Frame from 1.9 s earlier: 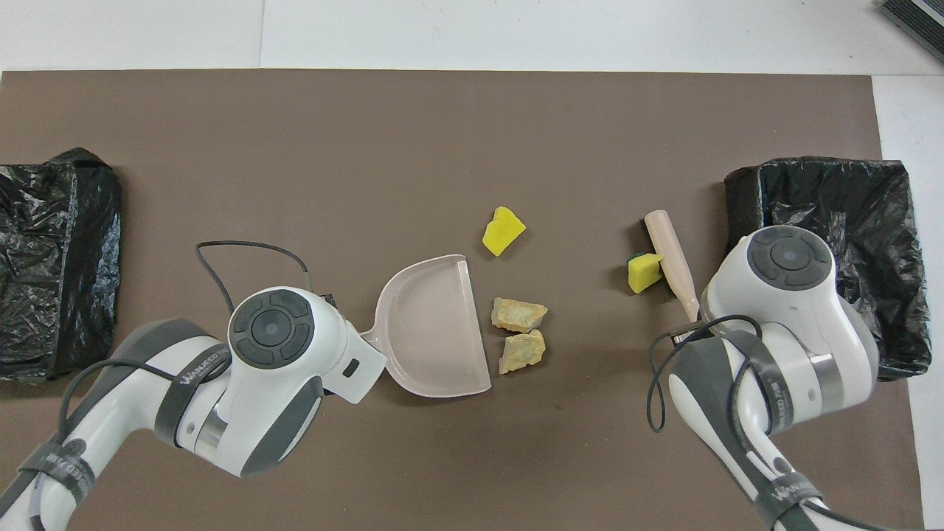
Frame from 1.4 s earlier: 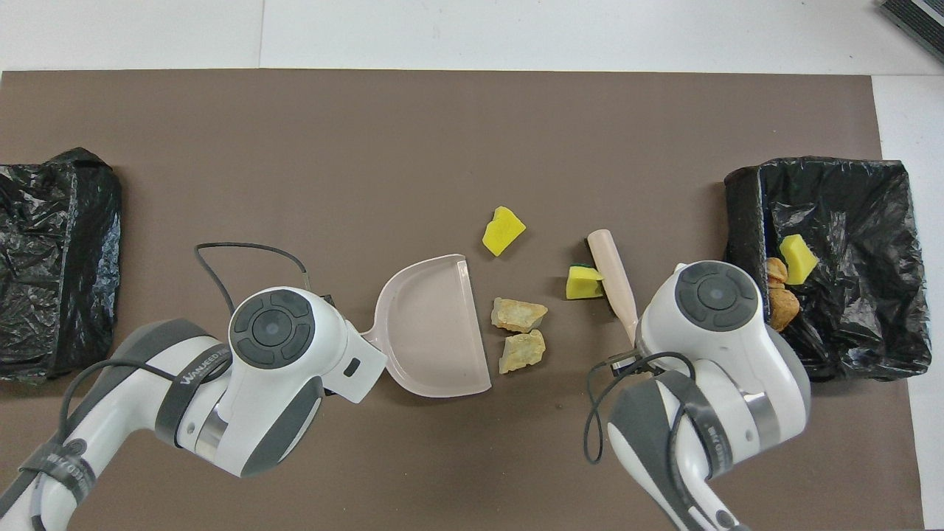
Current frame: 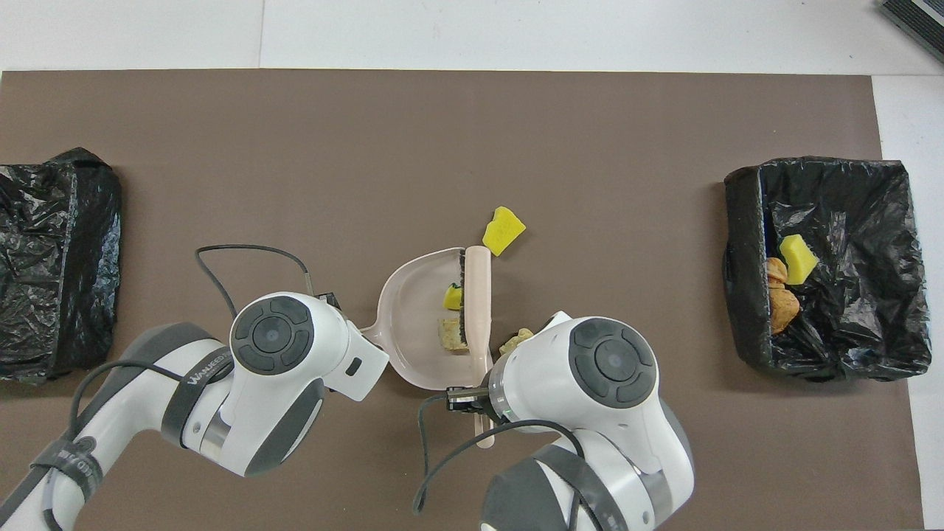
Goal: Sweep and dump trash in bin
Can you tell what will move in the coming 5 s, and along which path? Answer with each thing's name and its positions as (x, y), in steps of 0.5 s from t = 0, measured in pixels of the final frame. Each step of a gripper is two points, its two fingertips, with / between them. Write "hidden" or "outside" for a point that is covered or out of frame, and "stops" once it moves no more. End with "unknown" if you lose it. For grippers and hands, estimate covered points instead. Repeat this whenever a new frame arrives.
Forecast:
beige dustpan: (423, 322) (423, 314) (418, 308) (421, 318) (425, 326) (425, 327) (418, 323) (407, 312) (403, 304) (408, 312) (409, 311)
beige hand brush: (481, 342) (547, 345) (608, 366) (556, 355) (495, 361) (476, 366) (490, 357) (502, 347) (538, 375) (509, 380) (485, 361)
notched yellow sponge piece: (457, 298) (472, 275) (464, 268) (470, 276) (453, 289) (424, 298) (415, 294) (399, 284) (391, 279) (397, 287) (398, 287)
tan bread chunk: (459, 333) (462, 323) (453, 315) (459, 328) (448, 344) (430, 353) (428, 347) (414, 337) (414, 329) (412, 339) (402, 339)
tan bread chunk: (518, 350) (518, 354) (518, 354) (516, 354) (479, 366) (463, 374) (470, 366) (470, 347) (480, 331) (460, 335) (431, 333)
robot's left gripper: (344, 350)/(341, 331) (343, 343)/(339, 325) (336, 341)/(331, 323) (338, 343)/(335, 324) (346, 350)/(344, 331) (346, 349)/(344, 331) (336, 344)/(333, 325) (323, 338)/(320, 319) (324, 341)/(319, 324) (337, 357)/(332, 339) (337, 358)/(331, 339)
robot's right gripper: (490, 403)/(474, 404) (559, 406)/(542, 407) (626, 420)/(610, 420) (574, 406)/(559, 408) (505, 414)/(490, 415) (482, 425)/(466, 427) (514, 410)/(498, 412) (518, 397)/(502, 399) (564, 430)/(548, 432) (514, 445)/(499, 448) (491, 436)/(476, 439)

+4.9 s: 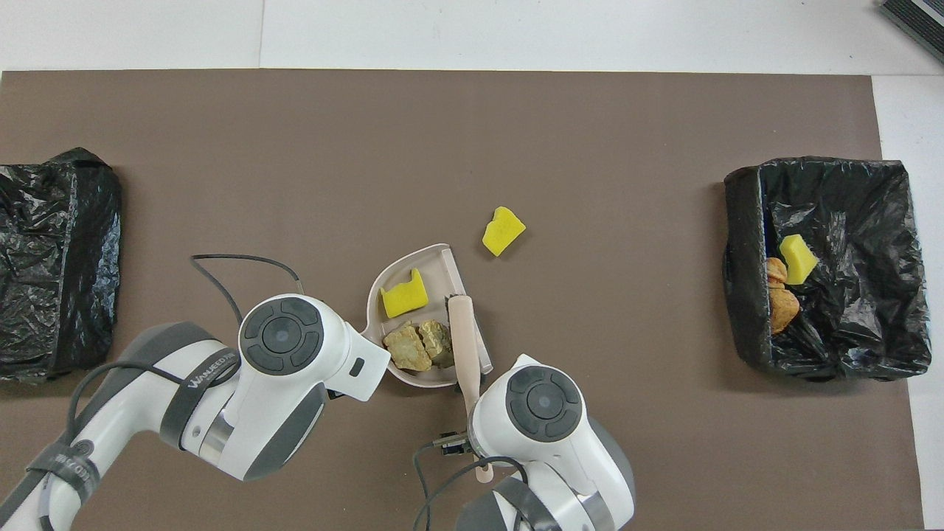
beige dustpan: (415, 320) (397, 290) (385, 262) (395, 265) (402, 268) (406, 271) (373, 257) (340, 230) (244, 198) (117, 222) (0, 283)
beige hand brush: (470, 383) (519, 308) (559, 232) (529, 251) hidden hidden hidden hidden (432, 393) (414, 465) (435, 476)
notched yellow sponge piece: (404, 295) (382, 267) (369, 239) (380, 243) (391, 243) (401, 239) (373, 222) (335, 195) (239, 162) (120, 180) (0, 229)
yellow sponge piece: (503, 230) (503, 230) (503, 230) (489, 235) (451, 276) (438, 301) (409, 286) (374, 260) (281, 231) (148, 260) (0, 333)
tan bread chunk: (407, 348) (390, 318) (379, 290) (390, 293) (395, 292) (388, 283) (357, 267) (319, 242) (221, 214) (118, 224) hidden
tan bread chunk: (435, 342) (421, 310) (411, 282) (422, 287) (421, 292) (409, 299) (376, 284) (338, 259) (243, 233) (137, 245) hidden
robot's left gripper: (338, 358)/(332, 340) (319, 343)/(312, 326) (309, 308)/(300, 291) (316, 308)/(309, 292) (330, 310)/(323, 293) (329, 307)/(324, 289) (309, 298)/(305, 281) (252, 266)/(248, 247) (140, 237)/(135, 217) outside outside
robot's right gripper: (488, 440)/(473, 443) (527, 385)/(512, 388) (585, 283)/(571, 287) (574, 279)/(560, 284) (526, 348)/(512, 356) (525, 368)/(511, 375) (529, 380)/(513, 387) (521, 393)/(504, 398) (442, 476)/(424, 477) outside outside

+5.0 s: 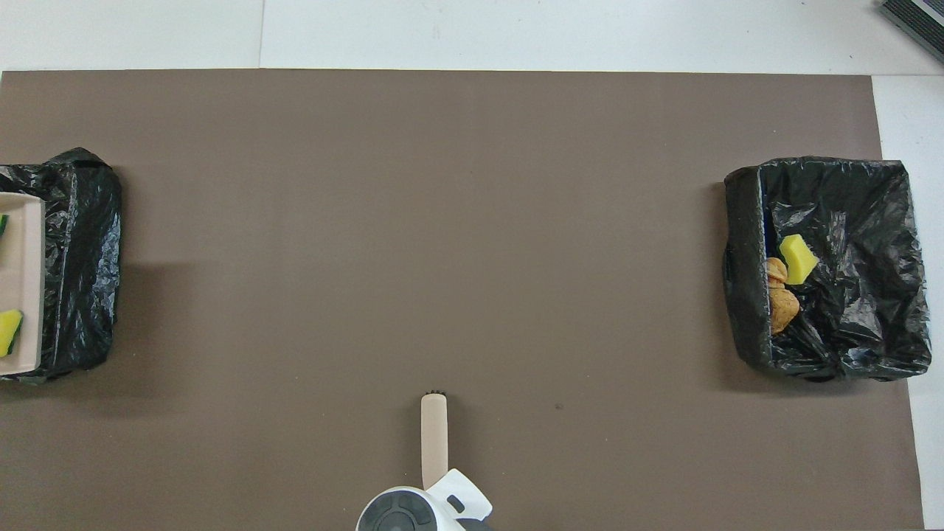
beige dustpan: (0, 283) (0, 264) (0, 244) hidden hidden (0, 248) (77, 213) (158, 182) (292, 178) (406, 178) (452, 203)
notched yellow sponge piece: (0, 229) hidden hidden (13, 212) (0, 214) hidden hidden hidden hidden (0, 214) (0, 214)
yellow sponge piece: (0, 333) hidden hidden (22, 319) (24, 319) hidden hidden (24, 319) stops
robot's left gripper: outside outside outside outside outside outside outside (97, 264)/(76, 254) (275, 257)/(254, 253) (412, 254)/(392, 253) (460, 272)/(442, 272)
robot's right gripper: outside outside outside outside (481, 482)/(424, 474) (619, 431)/(545, 419) (781, 360)/(697, 342) (792, 333)/(706, 315) (838, 284)/(753, 268) (853, 266)/(768, 249) (880, 245)/(793, 225)

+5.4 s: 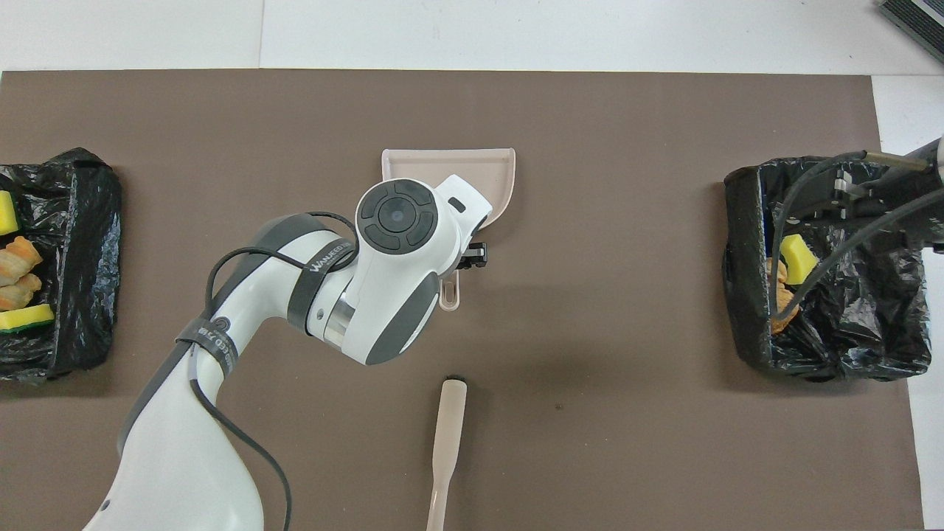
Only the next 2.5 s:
robot's left gripper: (463, 260)/(421, 263) (405, 224)/(346, 235) (294, 186)/(229, 193) (176, 174)/(106, 172) (103, 213)/(26, 210) (89, 262)/(8, 255)
robot's right gripper: (876, 244)/(790, 225) (891, 285)/(802, 266) (892, 292)/(804, 273) (893, 268)/(806, 258) stops

